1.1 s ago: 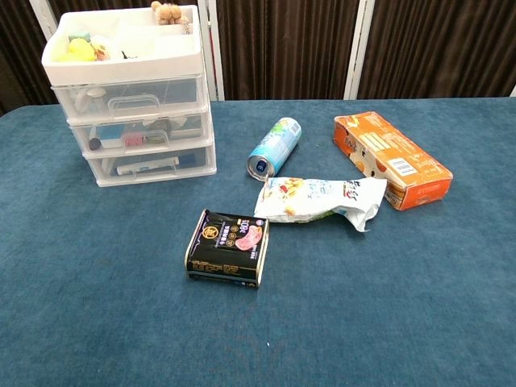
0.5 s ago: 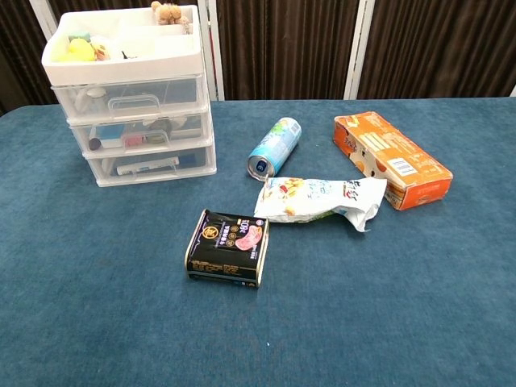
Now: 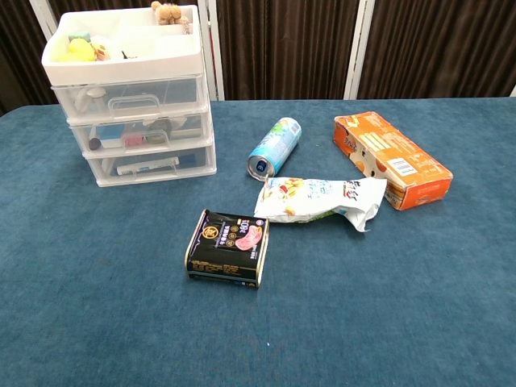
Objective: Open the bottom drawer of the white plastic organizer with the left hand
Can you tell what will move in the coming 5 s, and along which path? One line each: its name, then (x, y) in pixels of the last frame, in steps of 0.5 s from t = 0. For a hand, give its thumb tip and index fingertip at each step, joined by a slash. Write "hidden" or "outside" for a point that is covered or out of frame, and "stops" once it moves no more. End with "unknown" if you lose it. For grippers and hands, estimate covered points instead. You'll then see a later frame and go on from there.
white plastic drawer organizer: (134, 95) (134, 95) (134, 95) (134, 95) (134, 95) (135, 95) (140, 95) (144, 95) stops
clear plastic drawer: (151, 156) (151, 156) (151, 156) (151, 156) (151, 156) (152, 156) (156, 155) (162, 163) (165, 172) stops
white marker with blue cap: (156, 164) (156, 164) (156, 164) (156, 164) (156, 164) (157, 164) (162, 164) (169, 172) (171, 183) stops
black five-fingered robot hand: outside (36, 181)/(61, 159) (127, 185)/(137, 172) (151, 185)/(149, 173) (163, 180)/(159, 173) (177, 177)/(171, 172) (186, 177)/(180, 171) (191, 190)/(189, 182) (173, 208)/(180, 196) (157, 200)/(177, 187) (144, 182)/(166, 171)

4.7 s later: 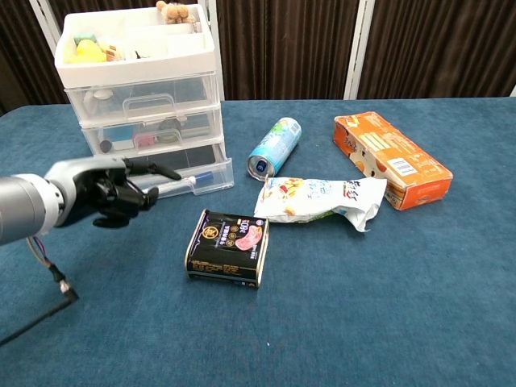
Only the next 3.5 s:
clear plastic drawer: (165, 175) (165, 175) (167, 177) (178, 188) (186, 196) stops
white marker with blue cap: (172, 186) (172, 186) (175, 188) (188, 199) (196, 208) stops
black five-fingered robot hand: (155, 190)/(180, 177) (137, 176)/(156, 167) (136, 197)/(153, 186) (148, 207)/(167, 198) (157, 220)/(174, 199) (133, 237)/(152, 178) (92, 249)/(122, 159) outside

